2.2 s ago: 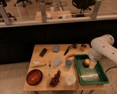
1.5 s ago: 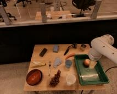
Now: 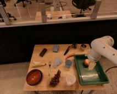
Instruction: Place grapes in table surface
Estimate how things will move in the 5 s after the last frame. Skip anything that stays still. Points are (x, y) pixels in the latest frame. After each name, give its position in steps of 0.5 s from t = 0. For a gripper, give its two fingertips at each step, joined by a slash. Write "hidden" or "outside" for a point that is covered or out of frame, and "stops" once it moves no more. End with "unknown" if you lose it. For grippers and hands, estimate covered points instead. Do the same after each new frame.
bunch of dark red grapes: (55, 79) (55, 79) (55, 79) (55, 79) (55, 79) (55, 79) (55, 79) (55, 79) (55, 79) (55, 79) (57, 77)
robot's right gripper: (90, 69)/(85, 56) (81, 75)/(73, 61) (67, 79)/(57, 67) (57, 81)/(45, 71) (56, 81)/(44, 71) (61, 78)/(49, 70) (60, 78)/(48, 72) (59, 79)/(47, 74) (60, 80)/(51, 77) (56, 79)/(54, 78) (57, 78)/(56, 78)

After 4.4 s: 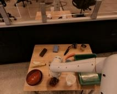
bunch of dark red grapes: (55, 80) (56, 77) (58, 75) (60, 73) (54, 69) (51, 72) (51, 76) (52, 78) stops
robot's right gripper: (57, 79)/(53, 78) (57, 78)/(56, 78) (59, 75)/(58, 75) (61, 70)/(60, 69) (55, 66)/(55, 66) (52, 69)/(52, 69) (53, 74)/(49, 73) (58, 78)/(48, 74) stops

